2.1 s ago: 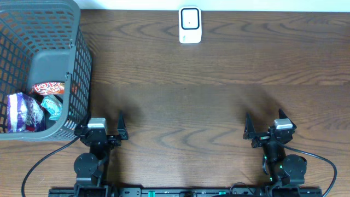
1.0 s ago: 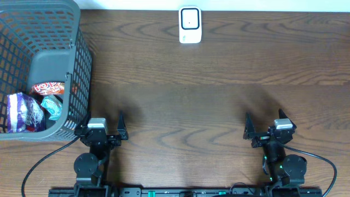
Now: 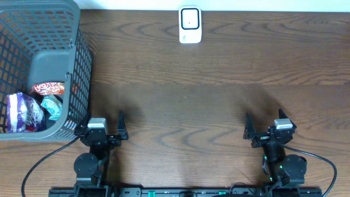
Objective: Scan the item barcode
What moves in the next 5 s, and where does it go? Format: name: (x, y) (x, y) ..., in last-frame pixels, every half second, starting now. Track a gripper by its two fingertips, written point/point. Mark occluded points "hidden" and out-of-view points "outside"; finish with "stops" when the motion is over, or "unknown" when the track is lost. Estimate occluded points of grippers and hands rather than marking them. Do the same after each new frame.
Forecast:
robot's left gripper: (91, 112)/(120, 112) (91, 112)/(120, 112) (91, 112)/(120, 112) (91, 112)/(120, 112) (114, 104)/(140, 119) (57, 64)/(104, 78) outside/(41, 21) outside/(26, 71) (5, 106)/(37, 96) (3, 107)/(35, 97) (12, 114)/(40, 102)

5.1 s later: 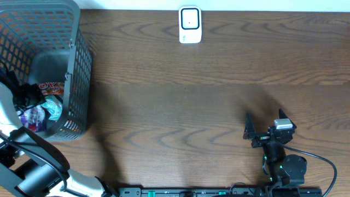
purple and pink square packet: (28, 113) (30, 114) (31, 111) (65, 74) (107, 29) (145, 41) (181, 68) (198, 89) stops
robot's left gripper: (16, 112)/(40, 101) (24, 111)/(41, 104) (33, 106)/(36, 105) outside outside (159, 36)/(162, 37) (183, 65)/(194, 69) (177, 38)/(198, 42) (63, 8)/outside (10, 36)/(47, 15) outside/(14, 53)

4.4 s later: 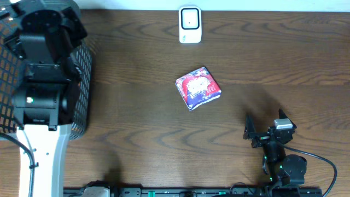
purple and pink square packet: (198, 89) (198, 89) (198, 89) (198, 89) (198, 89) (198, 89) (198, 89) (199, 88) (203, 87) (206, 86) (219, 83)
teal packet: hidden hidden (52, 107) (52, 107) (52, 107) (65, 71) (77, 35) (101, 27) (141, 59) (180, 91) (189, 82)
robot's left gripper: (20, 31)/(58, 12) outside/(15, 43) outside/(29, 73) (41, 98)/(64, 85) (55, 109)/(71, 98) (54, 97)/(56, 95) (15, 34)/(17, 32) (127, 35)/(129, 34) (164, 87)/(166, 86) (183, 88)/(185, 88) (192, 79)/(194, 79)

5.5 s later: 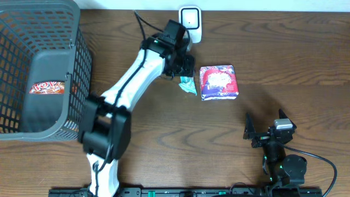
small orange and white packet: (71, 125) (71, 125) (71, 125) (71, 125) (71, 125) (71, 125) (70, 118) (52, 92) (60, 65) (125, 47) (155, 68)
robot's left gripper: (183, 68)/(195, 69) (99, 18)/(118, 14) (18, 82)/(36, 54) (43, 111)/(50, 82) (54, 124)/(59, 100) (59, 127)/(64, 106) (63, 118)/(63, 117) (42, 86)/(43, 84) (14, 54)/(15, 52) (123, 34)/(126, 34) (155, 55)/(157, 54)

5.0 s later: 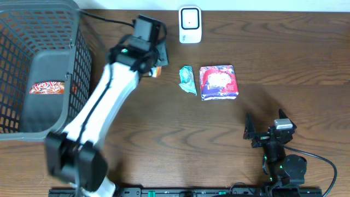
small orange and white packet: (155, 68) (153, 71) (152, 75) stops
robot's left gripper: (155, 55)/(157, 54) (142, 69)/(155, 69) (143, 53)/(160, 53) (80, 7)/outside outside/(32, 7) outside/(12, 28) (17, 71)/(35, 49) (37, 85)/(47, 62) (47, 94)/(56, 73) (51, 98)/(58, 87) (48, 101)/(58, 89)

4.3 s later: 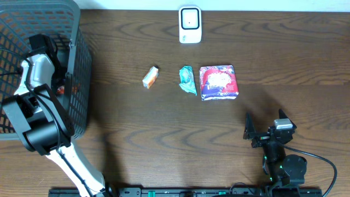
red candy bar: (55, 89) (54, 92) (54, 94) (36, 68) (90, 37) (154, 47) (168, 64) (169, 70) (169, 77) stops
robot's left gripper: (49, 97)/(58, 80) (52, 97)/(57, 91) (54, 96)/(55, 95) (35, 71)/(35, 70) (69, 9)/(70, 9) (168, 44)/(169, 44) (168, 66)/(169, 66) (164, 69)/(175, 69) (134, 64)/(163, 63) (125, 93)/(156, 90) (125, 93)/(155, 91)

